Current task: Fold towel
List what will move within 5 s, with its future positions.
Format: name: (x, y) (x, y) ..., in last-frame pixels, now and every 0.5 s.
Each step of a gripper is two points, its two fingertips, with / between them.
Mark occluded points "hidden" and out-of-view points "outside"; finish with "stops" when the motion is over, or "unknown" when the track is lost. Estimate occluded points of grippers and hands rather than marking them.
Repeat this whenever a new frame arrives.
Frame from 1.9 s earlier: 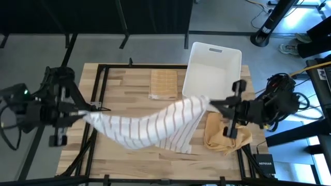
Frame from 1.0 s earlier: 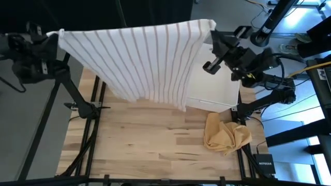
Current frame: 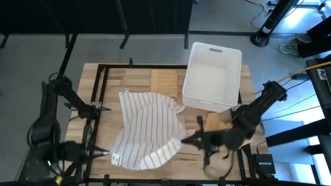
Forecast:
white striped towel: (148, 131) (148, 142) (148, 134) (149, 133) (147, 133) (147, 133) (143, 136) stops
robot's left gripper: (110, 152)/(110, 153) (103, 184)/(103, 185) (115, 158)/(115, 159) (112, 143)/(112, 144) (111, 141)/(112, 142) (122, 133)/(125, 138) (119, 141)/(121, 145) (130, 134)/(132, 139) (127, 135)/(129, 139) stops
robot's right gripper: (181, 142)/(181, 142) (190, 178)/(190, 178) (180, 145)/(180, 145) (181, 133)/(181, 132) (175, 135)/(176, 127) (168, 122)/(171, 115) (167, 143)/(167, 135) (181, 124)/(182, 117) (179, 121)/(179, 120) (177, 127)/(177, 119) (178, 111)/(178, 110)

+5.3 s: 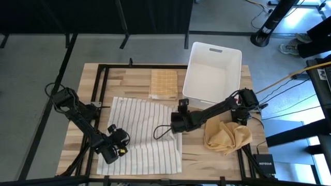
robot's left gripper: (126, 136)/(128, 141) (128, 140)/(130, 145) (113, 149)/(115, 154) (101, 150)/(104, 154) (102, 148)/(104, 152) (103, 138)/(106, 141) (111, 138)/(113, 141) (107, 141)/(111, 145) (114, 140)/(117, 146) (115, 139)/(118, 144) (117, 137)/(120, 140)
robot's right gripper: (178, 108)/(178, 106) (181, 125)/(180, 117) (175, 140)/(176, 132) (171, 137)/(174, 132) (169, 139)/(172, 134) (185, 136)/(185, 136) (184, 138)/(185, 138) (184, 138)/(184, 138) stops

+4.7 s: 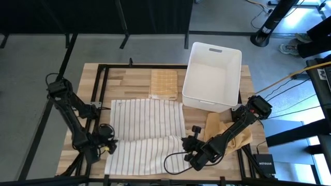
white striped towel: (147, 137) (147, 137) (146, 135) (146, 131) (146, 128) (146, 126) (146, 126) (146, 127) (148, 134) (149, 136) (149, 136)
white plastic bin: (213, 77) (213, 77) (213, 77) (213, 77) (210, 74) (208, 71) stops
robot's left gripper: (114, 137)/(118, 141) (118, 138)/(119, 140) (117, 133)/(117, 134) (115, 121)/(115, 121) (114, 109)/(114, 109) (114, 105)/(114, 106) (113, 110)/(118, 114) (123, 138)/(124, 143) (124, 147)/(124, 153) (128, 156)/(127, 162) (152, 147)/(149, 156)
robot's right gripper: (181, 138)/(181, 138) (181, 138)/(181, 138) (181, 134)/(181, 134) (181, 115)/(181, 114) (182, 103)/(182, 103) (181, 100)/(181, 99) (181, 109)/(184, 104) (179, 139)/(180, 134) (185, 153)/(185, 147) (185, 165)/(184, 154) (178, 160)/(176, 150)

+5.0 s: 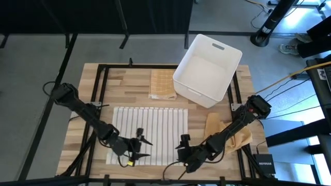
white striped towel: (149, 136) (149, 136) (149, 136) (150, 137) (152, 138) (153, 138) (154, 135) stops
robot's left gripper: (152, 147)/(149, 156) (123, 157)/(122, 166) (111, 160)/(110, 168) (111, 160)/(110, 166) (113, 159)/(112, 161) (113, 171)/(113, 171) (118, 141)/(118, 141) (118, 124)/(118, 125) (119, 127)/(119, 127) (112, 146)/(113, 146) (114, 130)/(114, 130)
robot's right gripper: (178, 160)/(176, 150) (188, 172)/(186, 161) (188, 172)/(185, 161) (182, 168)/(181, 157) (183, 163)/(183, 159) (188, 168)/(188, 168) (187, 148)/(187, 148) (188, 125)/(188, 125) (186, 124)/(186, 124) (188, 144)/(188, 144) (187, 128)/(187, 128)

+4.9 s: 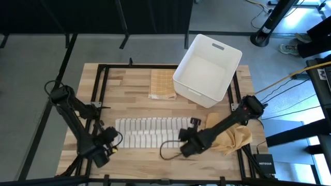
white striped towel: (154, 133) (154, 131) (154, 131) (153, 132) (153, 136) (153, 136) (152, 134) (152, 133) (151, 133) (149, 132) (146, 133)
robot's left gripper: (114, 132)/(114, 133) (117, 127)/(118, 127) (114, 117)/(118, 121) (125, 137)/(126, 142) (125, 141)/(126, 146) (150, 139)/(150, 144) (155, 134)/(156, 139) (155, 134)/(155, 138) (155, 134)/(155, 139) (143, 133)/(144, 138) (147, 136)/(147, 141)
robot's right gripper: (187, 131)/(187, 131) (185, 123)/(186, 122) (185, 121)/(189, 115) (176, 139)/(177, 133) (176, 148)/(177, 141) (188, 143)/(192, 137) (185, 140)/(189, 137) (181, 139)/(181, 139) (172, 134)/(172, 133) (167, 132)/(168, 131) (151, 131)/(151, 131)

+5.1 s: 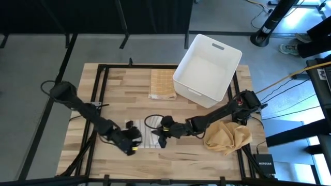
robot's left gripper: (142, 137)/(142, 142) (133, 137)/(134, 142) (133, 138)/(134, 143) (126, 142)/(127, 146) (131, 131)/(132, 136) (148, 135)/(148, 140) (134, 133)/(135, 138) (147, 132)/(148, 138) (139, 127)/(140, 132) (135, 128)/(136, 133) (128, 129)/(130, 133)
robot's right gripper: (152, 131)/(152, 131) (144, 133)/(144, 132) (139, 135)/(140, 133) (139, 138)/(142, 133) (142, 142)/(143, 136) (158, 141)/(160, 134) stops

